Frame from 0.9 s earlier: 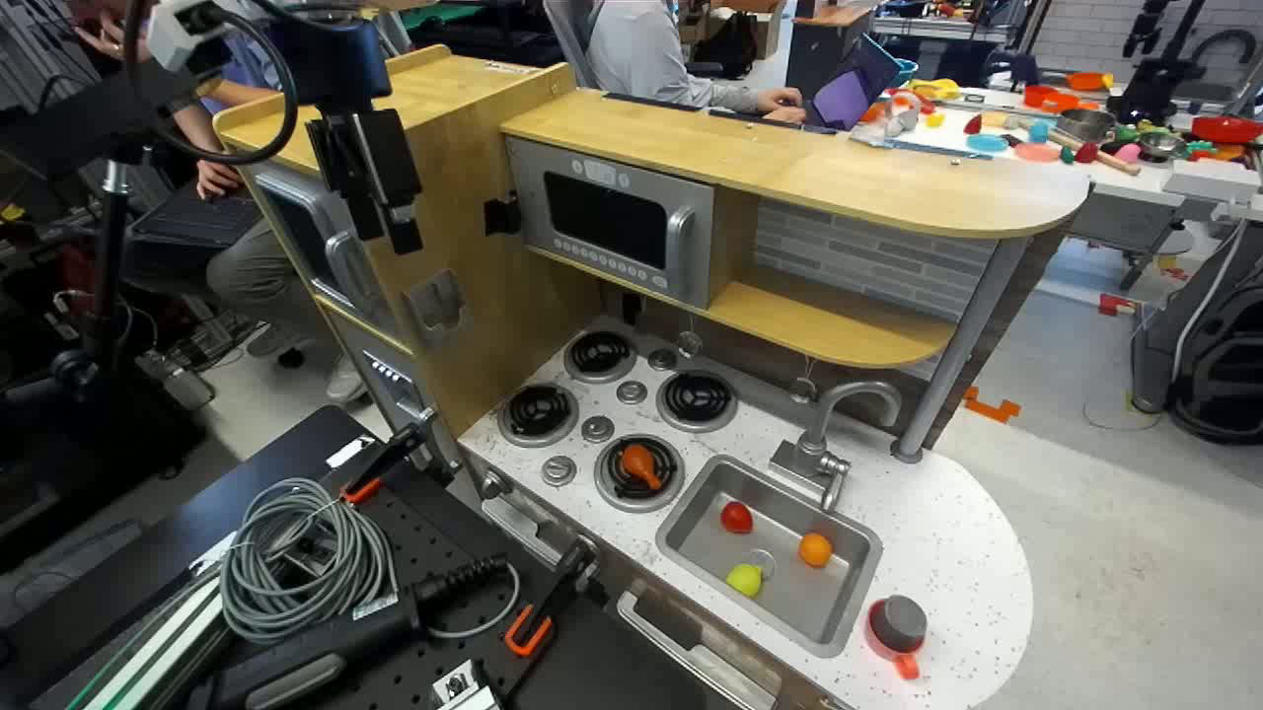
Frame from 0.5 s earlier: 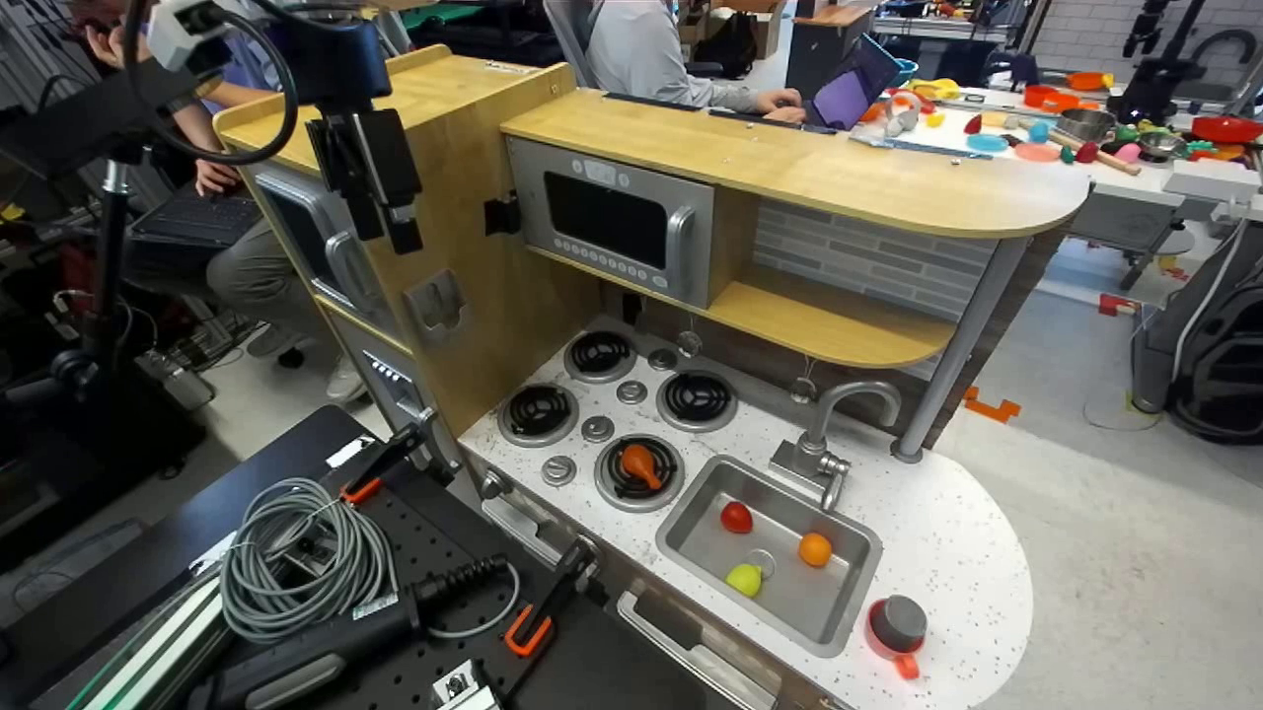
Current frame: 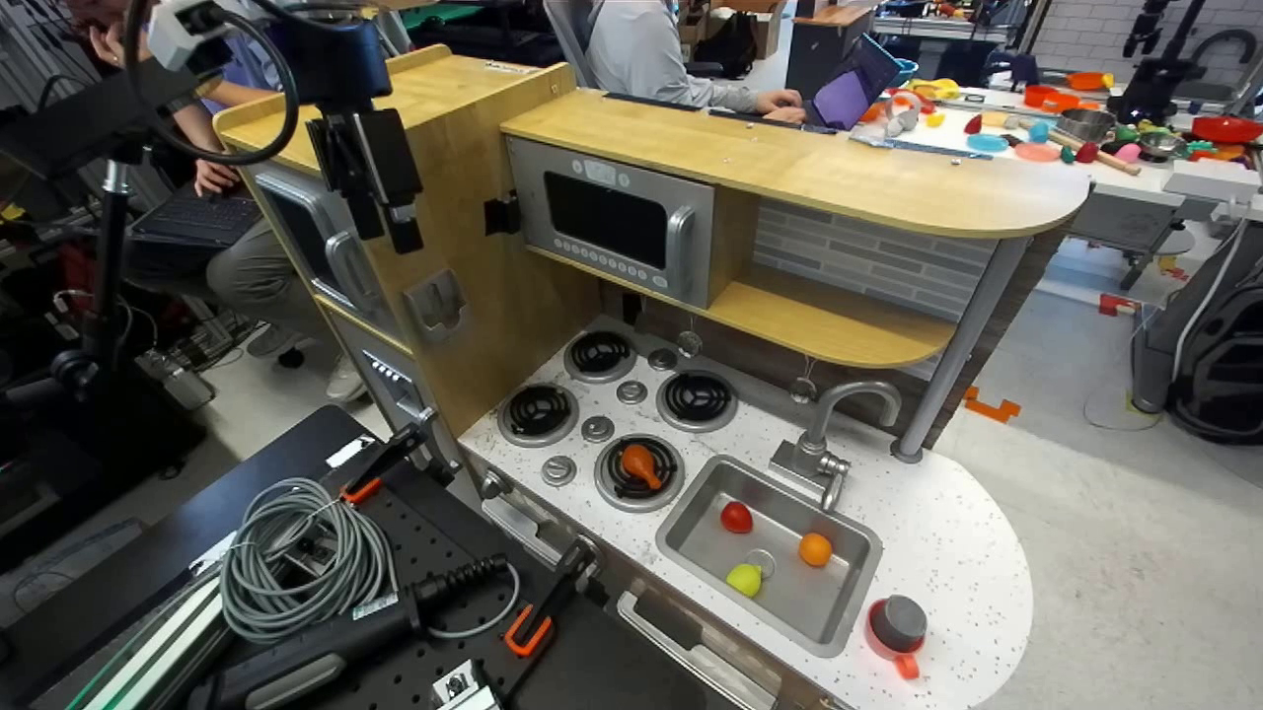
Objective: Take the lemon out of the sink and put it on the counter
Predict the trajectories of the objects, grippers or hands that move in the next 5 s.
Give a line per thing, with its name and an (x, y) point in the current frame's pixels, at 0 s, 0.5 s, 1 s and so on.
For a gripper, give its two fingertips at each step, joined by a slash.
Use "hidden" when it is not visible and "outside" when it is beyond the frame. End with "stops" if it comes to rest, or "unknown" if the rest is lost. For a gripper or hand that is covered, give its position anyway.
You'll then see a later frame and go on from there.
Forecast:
gripper: (407, 253)/(374, 240) (461, 271)/(418, 252) (565, 391)/(504, 351) (637, 550)/(572, 492) (703, 640)/(637, 580) (751, 661)/(688, 601) (786, 659)/(723, 602) (798, 619)/(739, 571) (797, 598)/(740, 555) (772, 585)/(719, 547) (767, 597)/(715, 559)

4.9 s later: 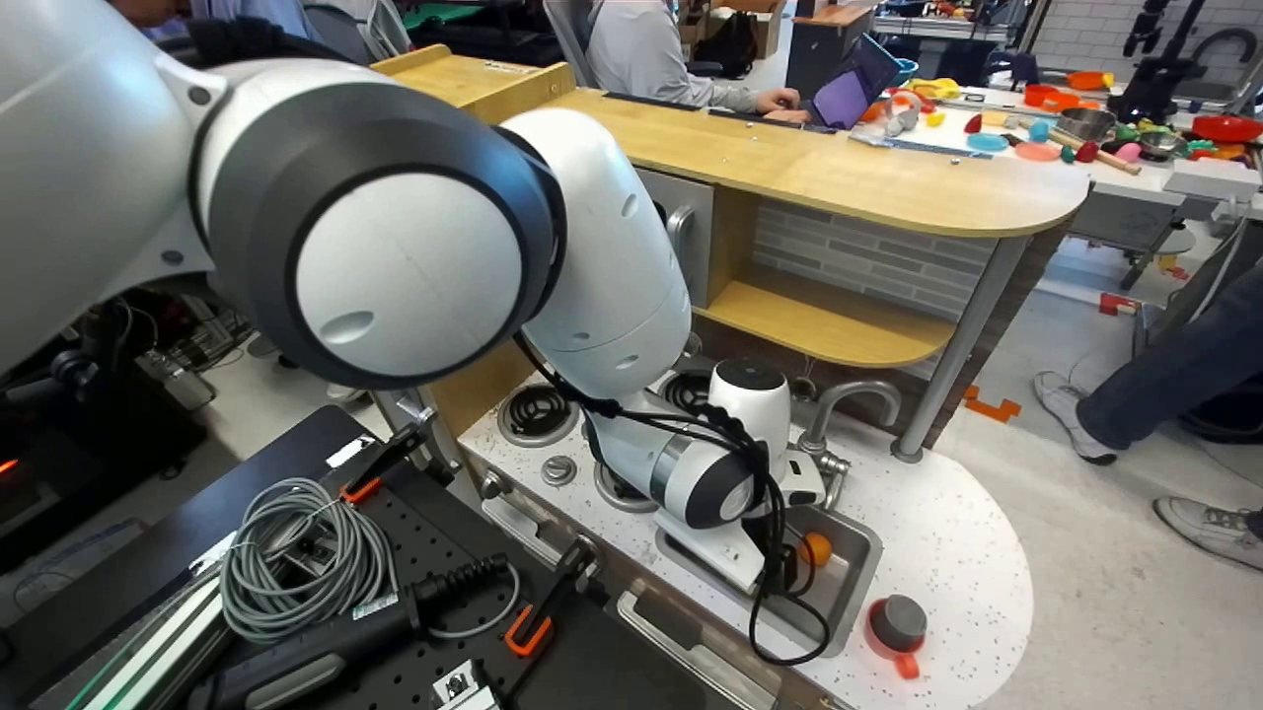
yellow-green lemon: hidden hidden hidden (787, 540) (862, 534) (889, 574) (892, 578) (892, 563) stops
gripper: (767, 595)/(716, 557) (756, 590)/(722, 563) (770, 596)/(747, 575) (820, 547)/(794, 525) (899, 544)/(868, 517) (936, 598)/(907, 566) (919, 607)/(899, 574) (917, 591)/(902, 560) (912, 585)/(896, 557) (908, 580)/(889, 547) (930, 570)/(891, 513)

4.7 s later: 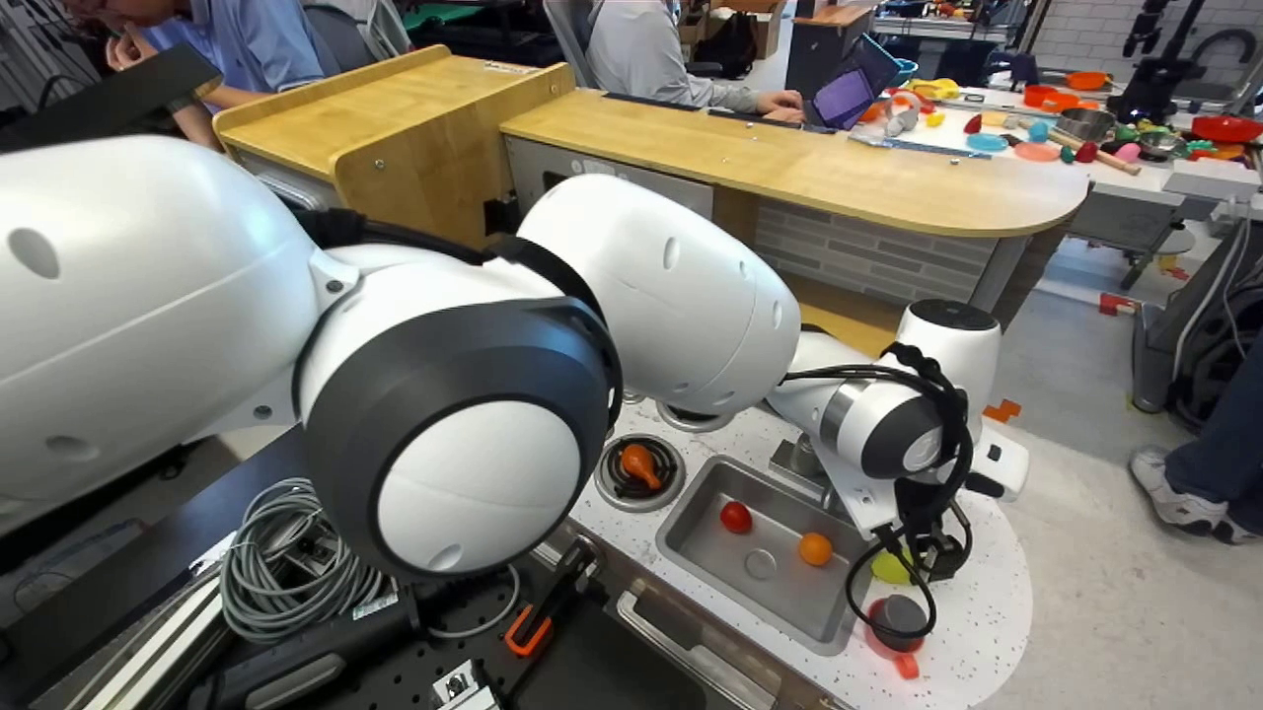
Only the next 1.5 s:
gripper: (918, 582)/(890, 534) (940, 548)/(898, 491) (938, 562)/(893, 499) (910, 557)/(859, 489)

